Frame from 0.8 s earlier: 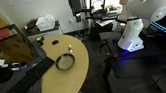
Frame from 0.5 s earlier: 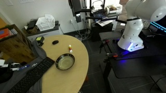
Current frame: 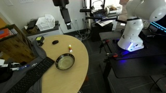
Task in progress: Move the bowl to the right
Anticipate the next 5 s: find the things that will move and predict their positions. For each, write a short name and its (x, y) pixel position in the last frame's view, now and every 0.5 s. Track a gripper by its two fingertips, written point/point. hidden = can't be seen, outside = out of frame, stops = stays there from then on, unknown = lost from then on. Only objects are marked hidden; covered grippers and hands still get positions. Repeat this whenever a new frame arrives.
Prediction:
dark-rimmed bowl: (65, 62) (65, 62) (65, 62) (65, 62) (65, 62) (65, 62) (65, 61) (65, 61) (63, 56) (61, 50) (60, 50)
gripper: (66, 24)/(69, 29) (64, 40)/(67, 45) (64, 48)/(66, 52) (63, 50)/(65, 54) (62, 50)/(64, 54) (61, 53)/(64, 56) (63, 56)/(64, 57) (63, 57)/(63, 58) (62, 52)/(62, 52) (62, 46)/(62, 46) (61, 45)/(60, 46)

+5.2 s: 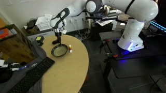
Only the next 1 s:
gripper: (60, 45)/(60, 46) (58, 41)/(56, 44) (65, 38)/(62, 42)

